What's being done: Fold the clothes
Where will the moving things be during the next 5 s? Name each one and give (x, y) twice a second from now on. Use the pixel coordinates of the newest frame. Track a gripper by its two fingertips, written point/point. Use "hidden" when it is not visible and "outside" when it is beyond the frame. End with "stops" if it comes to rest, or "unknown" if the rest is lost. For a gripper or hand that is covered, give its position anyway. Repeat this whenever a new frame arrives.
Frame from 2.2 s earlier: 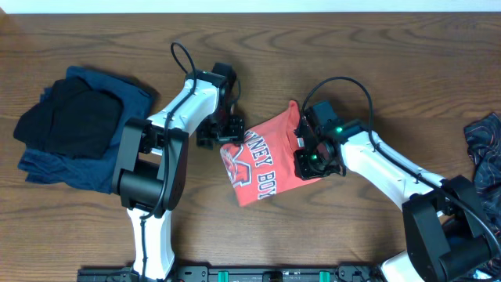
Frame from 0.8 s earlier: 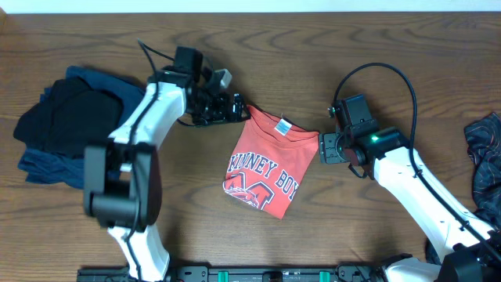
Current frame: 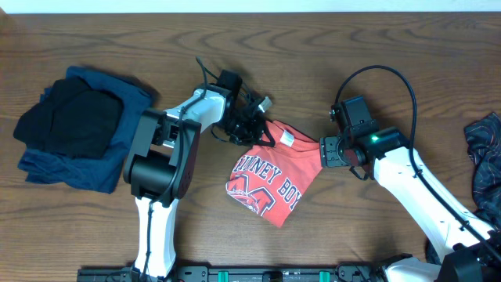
red printed T-shirt: (275, 172) (246, 141) (146, 89) (87, 88) (80, 102) (77, 106) stops
robot's left gripper: (271, 145)/(272, 145) (233, 108)/(234, 108) (125, 67)/(126, 67) (53, 75)/(54, 74) (28, 106)/(42, 81) (21, 108)/(35, 72) (142, 72)/(178, 60) (139, 113)/(179, 103) (118, 133)/(161, 120) (117, 139)/(160, 126) (117, 139)/(160, 126)
robot's right gripper: (324, 151)/(351, 149) (327, 153)/(354, 151) (328, 152)/(356, 150) (329, 153)/(356, 150) (330, 155)/(358, 153) (325, 151)/(361, 149) (312, 117)/(349, 117) (356, 118)/(398, 122) (384, 149)/(431, 155) (376, 194)/(421, 201) (376, 195)/(421, 202)

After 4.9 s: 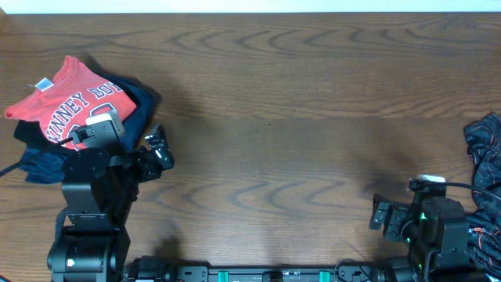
robot's left gripper: (117, 139)/(160, 126) (117, 139)/(160, 126) (117, 139)/(160, 126) (117, 140)/(160, 126) (117, 140)/(160, 126) (117, 140)/(160, 126) (117, 172)/(159, 159) (129, 163)/(167, 154) (133, 161)/(174, 157) stops
robot's right gripper: (376, 195)/(421, 202) (378, 165)/(427, 164) (371, 150)/(421, 145) (357, 160)/(401, 153) stops

